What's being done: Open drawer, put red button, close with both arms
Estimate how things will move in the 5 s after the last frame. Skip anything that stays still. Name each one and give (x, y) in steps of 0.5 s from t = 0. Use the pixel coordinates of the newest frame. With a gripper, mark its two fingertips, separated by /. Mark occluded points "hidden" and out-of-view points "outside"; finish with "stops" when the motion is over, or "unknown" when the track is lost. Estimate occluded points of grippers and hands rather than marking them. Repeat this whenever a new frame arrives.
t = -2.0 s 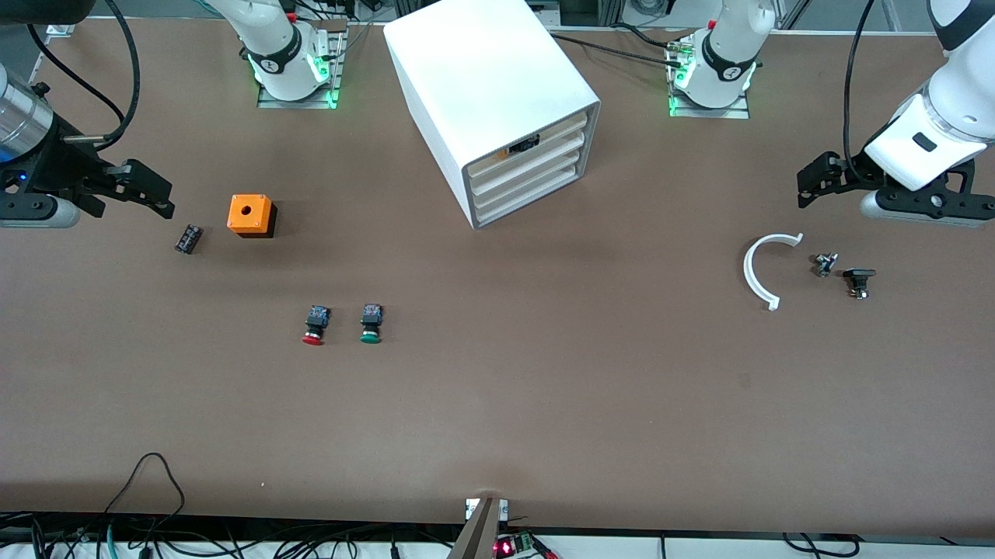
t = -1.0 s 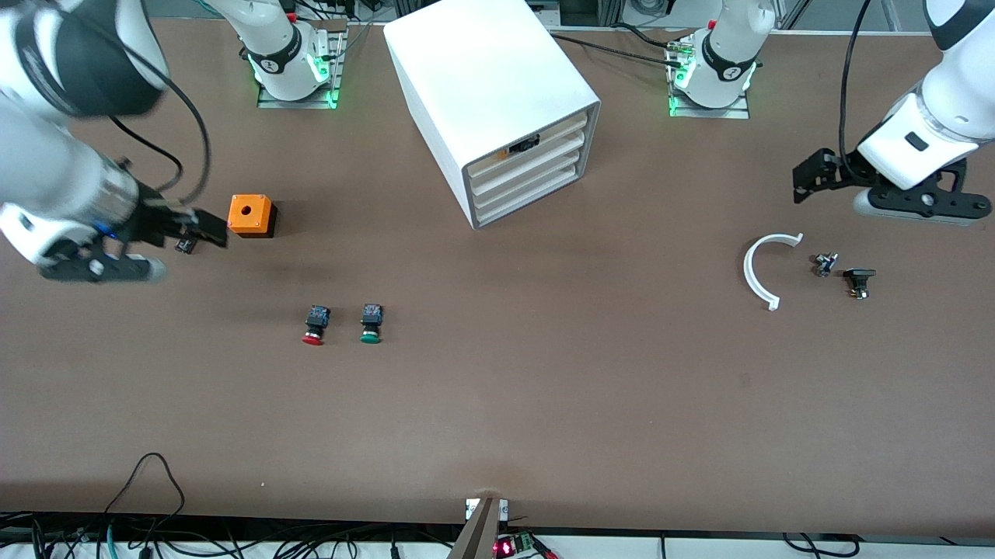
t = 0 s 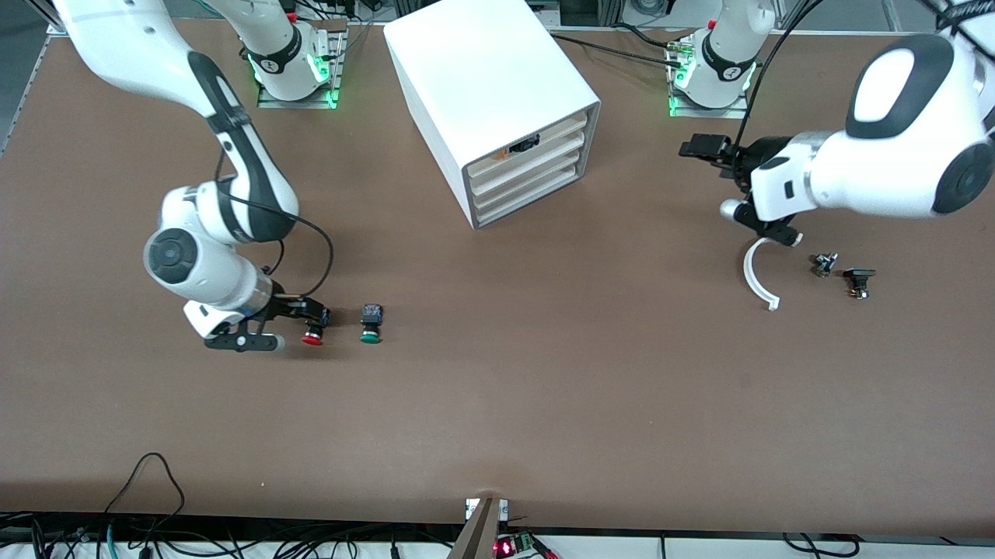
red push button: (316, 325) (316, 325) (316, 325) (316, 325) (314, 327) (302, 328) (330, 320) (359, 313) (389, 306) (460, 266) (525, 240)
white drawer: (510, 130) (510, 130) (510, 130) (510, 130) (510, 130) (510, 130) (522, 150) (534, 171) (546, 191) stops
robot's left gripper: (681, 150)/(718, 171) (632, 191)/(654, 217) (577, 197)/(589, 221) (561, 171)/(564, 186) (549, 155)/(551, 169) (544, 150)/(545, 160) (544, 155)/(545, 159) (566, 185)/(567, 189) (584, 221)/(584, 225) (596, 223)/(600, 236) (649, 226)/(666, 243)
robot's right gripper: (273, 316)/(315, 318) (292, 316)/(331, 319) (299, 317)/(332, 319) (311, 320)/(328, 321) (310, 321)/(327, 323) (299, 315)/(316, 320) (311, 307)/(328, 315) (347, 305)/(364, 316) (402, 288)/(416, 303) (468, 251)/(480, 268) (533, 227)/(543, 244)

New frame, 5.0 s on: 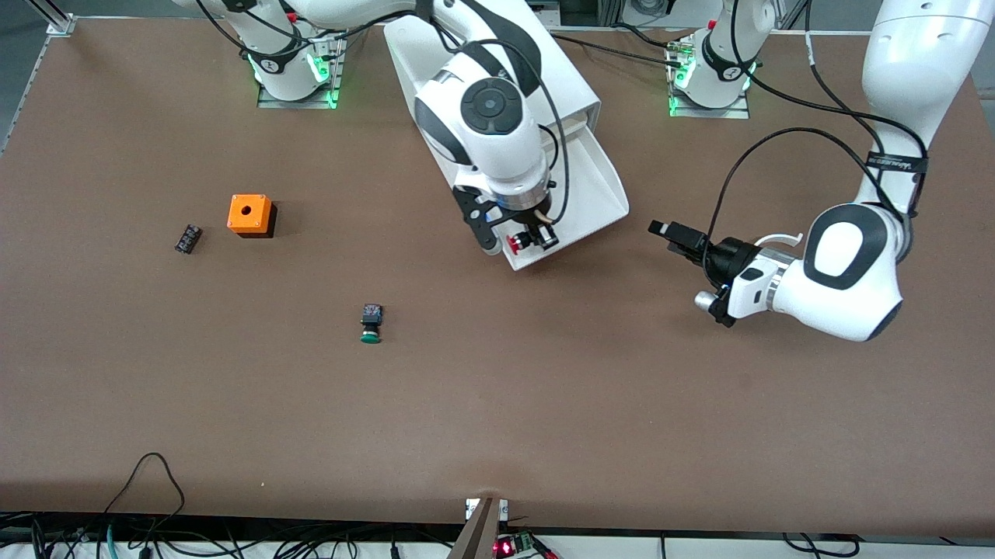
red push button: (527, 239) (546, 236) (550, 238) (550, 238) (550, 238) (550, 238) (550, 238) (550, 238) (548, 229) (536, 213) (526, 196)
white drawer: (547, 194) (547, 194) (547, 194) (547, 194) (547, 194) (547, 194) (547, 194) (547, 194) (545, 187) (534, 171) (525, 155)
robot's left gripper: (650, 226)/(667, 243) (674, 242)/(707, 253) (692, 252)/(737, 263) (699, 256)/(746, 266) (690, 273)/(739, 278) (633, 282)/(681, 275) (597, 288)/(640, 274) (563, 277)/(604, 262) (553, 251)/(594, 239) (542, 233)/(583, 222) (530, 216)/(570, 205)
robot's right gripper: (535, 227)/(544, 243) (555, 225)/(564, 241) (545, 224)/(564, 258) (496, 257)/(521, 294) (429, 289)/(468, 314) (315, 310)/(359, 321) (211, 302)/(255, 305) (152, 255)/(204, 257) (119, 220)/(174, 223) (71, 200)/(134, 203) (68, 206)/(132, 210)

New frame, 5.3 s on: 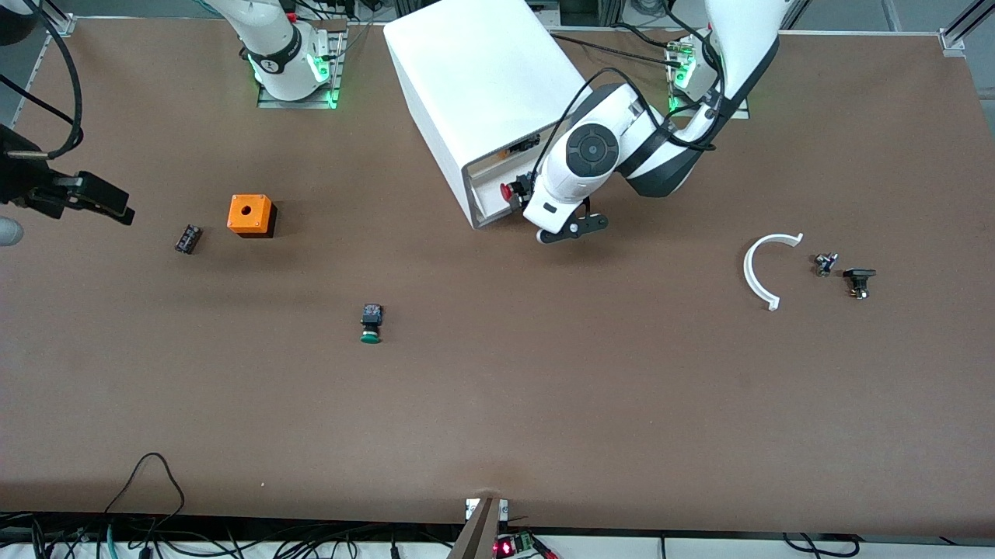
red push button: (521, 186) (514, 175) stops
robot's left gripper: (522, 207)/(563, 197) (516, 196)/(556, 185) (510, 188)/(549, 176) (509, 187)/(549, 175) (520, 200)/(560, 187) (576, 226)/(621, 217) (663, 246)/(714, 246) (730, 246)/(789, 258) (800, 240)/(862, 251) (816, 227)/(879, 234) (814, 223)/(877, 229)

